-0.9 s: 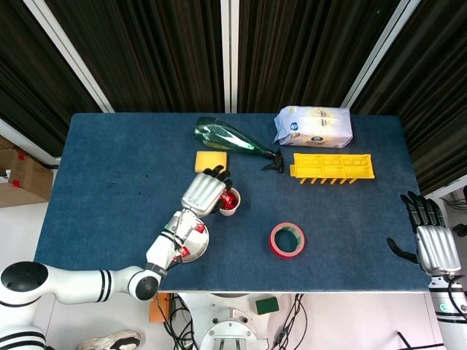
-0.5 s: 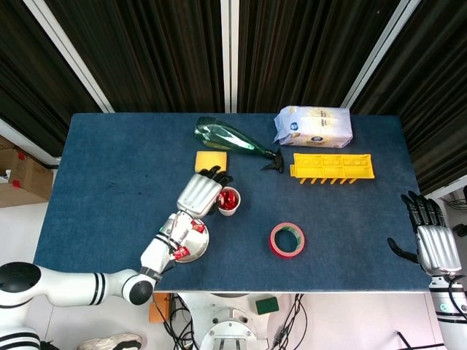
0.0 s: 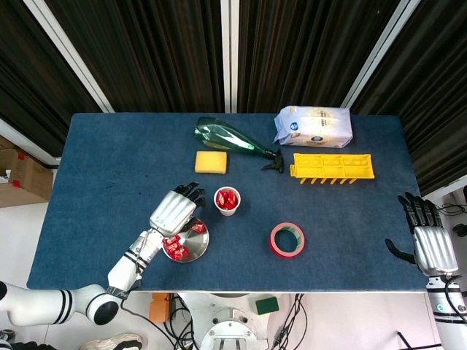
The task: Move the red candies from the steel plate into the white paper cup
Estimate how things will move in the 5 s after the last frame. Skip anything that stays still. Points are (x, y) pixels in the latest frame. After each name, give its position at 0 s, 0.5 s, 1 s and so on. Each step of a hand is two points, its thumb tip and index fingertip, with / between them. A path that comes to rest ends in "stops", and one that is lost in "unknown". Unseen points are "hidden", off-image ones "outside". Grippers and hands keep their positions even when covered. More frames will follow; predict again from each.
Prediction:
red wrapped candy: (197, 227) (196, 227) (196, 227) (194, 228) (197, 222) (216, 205) (226, 200) stops
left robot hand: (195, 222)/(204, 203) (189, 228)/(198, 214) (190, 232)/(201, 217) (188, 233)/(197, 221) (191, 227)/(200, 216) (210, 211)/(218, 198) (218, 207)/(228, 190) (214, 206)/(226, 182) (176, 226)/(185, 207) (160, 248)/(169, 226) (163, 254)/(171, 235)

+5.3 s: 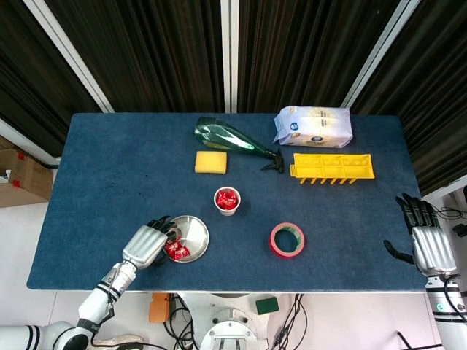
red wrapped candy: (173, 244) (176, 246) (177, 245) (176, 244) (174, 245) (177, 238) (202, 217) (225, 202) (228, 201) (228, 198) (231, 201)
left robot hand: (166, 254)/(174, 237) (171, 254)/(178, 239) (173, 252)/(182, 237) (174, 251)/(180, 236) (173, 251)/(179, 238) (176, 246)/(182, 233) (202, 222)/(207, 211) (224, 208)/(230, 196) (226, 206)/(232, 195) (224, 205)/(231, 191) (223, 208)/(233, 190)

